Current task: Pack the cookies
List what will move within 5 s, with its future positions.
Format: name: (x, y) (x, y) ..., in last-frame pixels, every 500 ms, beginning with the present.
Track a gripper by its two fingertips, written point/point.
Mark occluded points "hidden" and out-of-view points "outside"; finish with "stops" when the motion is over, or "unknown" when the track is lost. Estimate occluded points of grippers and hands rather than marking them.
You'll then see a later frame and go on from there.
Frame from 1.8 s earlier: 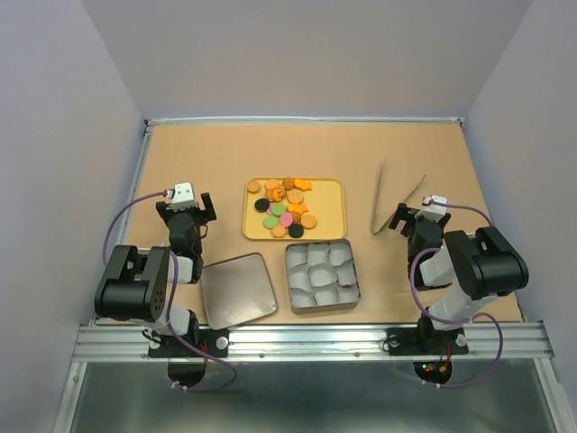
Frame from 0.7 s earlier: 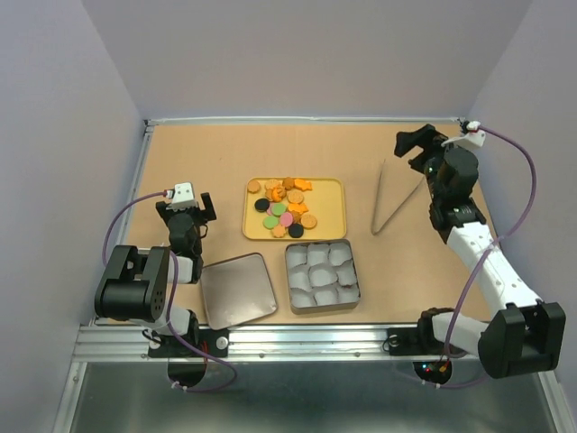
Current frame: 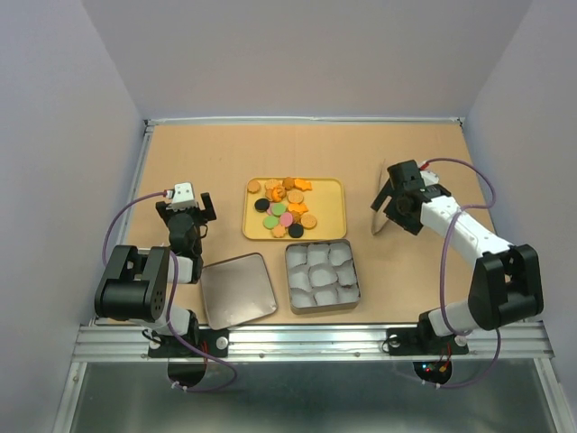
metal tongs: (390, 198) (390, 198) (390, 198) (387, 197) (349, 194) (317, 196) (311, 207) (310, 206) (302, 191) (298, 188) (297, 188)
robot's left gripper: (175, 201)/(204, 196) (175, 201)/(204, 196) (175, 201)/(204, 196) (175, 201)/(204, 196) (175, 201)/(204, 196) (175, 201)/(204, 196) (174, 200)/(203, 195) (175, 137)/(203, 129) (264, 179)/(284, 177) (281, 186)/(301, 181) (292, 182)/(308, 178)
robot's right gripper: (381, 210)/(407, 226) (375, 210)/(400, 223) (370, 207)/(395, 218) (380, 209)/(389, 212) (373, 194)/(378, 196) (318, 213)/(322, 213) (314, 230)/(318, 229) (315, 229)/(319, 229) (303, 207)/(307, 206) stops

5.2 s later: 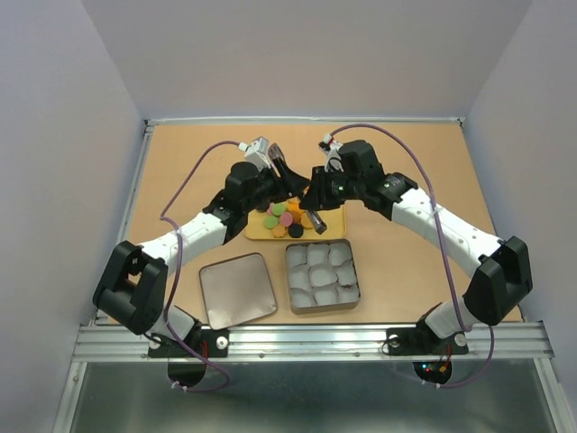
metal tongs: (297, 188) (298, 181) (295, 181) (291, 183) (289, 187) (291, 188) (295, 186) (300, 201) (300, 211) (297, 205) (297, 205)
robot's left gripper: (299, 184)/(309, 181) (306, 178)/(310, 176) (304, 177)/(308, 173) (297, 180)/(300, 175) (297, 183)/(300, 178) (296, 186)/(300, 181) (291, 193)/(302, 179) (220, 209)/(237, 193) (206, 219)/(228, 202) stops
robot's right gripper: (299, 206)/(304, 205) (294, 201)/(309, 199) (294, 206)/(310, 203) (292, 207)/(303, 205) (289, 211)/(298, 210) (292, 210)/(297, 209) (297, 207)/(301, 206) (304, 219)/(311, 217) (303, 226)/(316, 224) (300, 221)/(311, 219) (301, 221)/(310, 220)

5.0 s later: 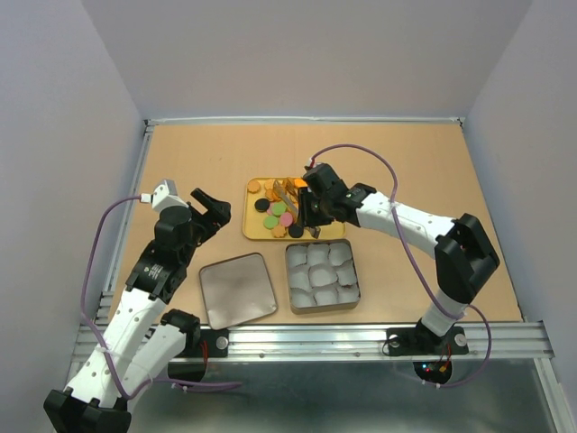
metal tongs: (297, 206) (298, 198) (300, 205) (302, 212) (306, 217) (308, 209) (323, 218) (328, 252) (328, 267) stops
orange swirl cookie: (282, 194) (284, 196) (284, 196) (285, 196) (292, 191) (292, 186) (297, 192) (297, 229) (296, 245) (297, 249) (300, 251)
robot's left gripper: (206, 220)/(228, 204) (208, 221)/(230, 206) (211, 221)/(233, 207) (211, 222)/(233, 207) (212, 224)/(234, 210) (212, 224)/(234, 210) (213, 218)/(236, 204) (216, 168)/(235, 151) (225, 60)/(223, 39) (248, 47)/(246, 25) (247, 48)/(247, 25)
robot's right gripper: (300, 221)/(310, 220) (303, 212)/(310, 212) (303, 219)/(313, 218) (304, 225)/(315, 224) (308, 235)/(317, 235) (309, 222)/(317, 222) (326, 231)/(333, 231) (335, 271)/(342, 270) (335, 284)/(341, 284) stops

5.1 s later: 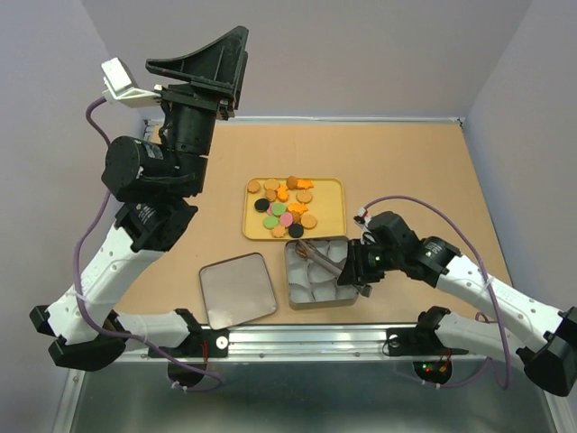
metal tongs: (332, 266) (324, 249) (313, 222) (293, 203) (287, 203) (289, 202) (293, 203) (322, 210) (339, 238) (344, 253) (345, 264)
orange swirl cookie: (271, 195) (271, 195) (271, 195) (271, 195) (271, 195) (273, 192) (279, 190) (298, 186) (315, 214) (318, 233) (320, 247)
robot's left gripper: (241, 49)/(240, 26) (218, 60)/(218, 37) (222, 47)/(222, 23) (220, 48)/(219, 24) (187, 57)/(182, 33) (186, 69)/(184, 45) (188, 80)/(192, 55) (175, 109)/(195, 83) (184, 126)/(214, 104) (186, 133)/(216, 111) (188, 136)/(219, 114)
robot's right gripper: (338, 282)/(344, 282) (332, 272)/(341, 271) (322, 238)/(333, 237) (296, 217)/(305, 215) (289, 216)/(298, 215) (293, 215)/(301, 213) (298, 214)/(305, 212) (325, 210)/(332, 209) (346, 261)/(352, 261) (347, 269)/(353, 269) (350, 277)/(356, 277)

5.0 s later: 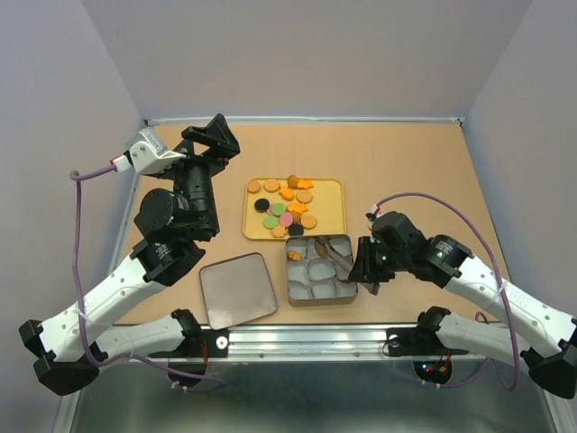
metal tongs: (345, 264) (342, 262) (337, 232) (316, 200) (318, 178) (307, 183) (307, 182) (307, 182) (307, 185) (308, 187) (312, 178)
golden-brown round cookie: (292, 182) (292, 181) (291, 180) (291, 180) (291, 180) (291, 180) (291, 180) (291, 180) (292, 179) (294, 176) (296, 164)
robot's left gripper: (188, 136)/(219, 114) (190, 137)/(221, 116) (195, 138)/(226, 117) (184, 142)/(218, 125) (180, 157)/(214, 140) (179, 157)/(212, 140) (184, 158)/(215, 142) (189, 160)/(220, 144) stops
robot's right gripper: (350, 277)/(356, 277) (345, 271)/(355, 271) (341, 246)/(352, 246) (320, 212)/(330, 210) (315, 190)/(324, 189) (310, 195)/(317, 194) (309, 193)/(318, 193) (310, 193)/(319, 192) (308, 197)/(317, 196) (310, 200)/(316, 200) (315, 192)/(321, 192)

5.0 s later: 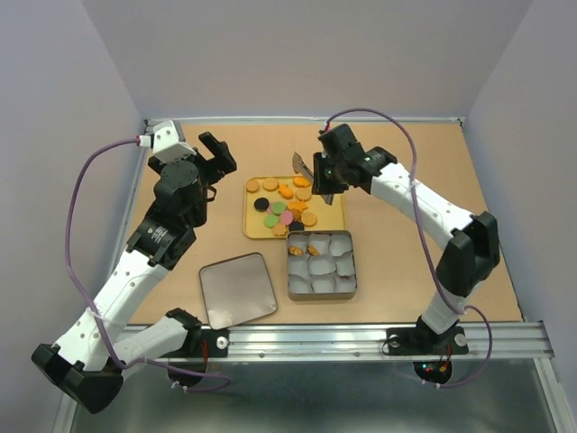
metal tongs: (312, 178) (351, 208) (367, 244) (368, 248) (369, 252) (370, 258) (359, 245) (330, 222) (318, 226) (315, 228) (313, 228)
golden-brown round cookie: (297, 163) (329, 186) (347, 226) (344, 228) (341, 232) (346, 244) (347, 249) stops
robot's left gripper: (191, 156)/(224, 143) (174, 150)/(209, 137) (187, 165)/(220, 155) (193, 165)/(225, 156) (195, 166)/(227, 157) (195, 166)/(227, 157) (192, 167)/(225, 159) (166, 180)/(202, 170) (156, 198)/(193, 188) stops
robot's right gripper: (317, 190)/(323, 190) (356, 232)/(362, 231) (369, 258)/(375, 258) (372, 255)/(378, 255) (372, 268)/(378, 268) (371, 275)/(382, 275) (364, 253)/(376, 253) (329, 236)/(339, 236) (321, 238)/(330, 237) (316, 242)/(325, 242) (316, 245)/(322, 244)

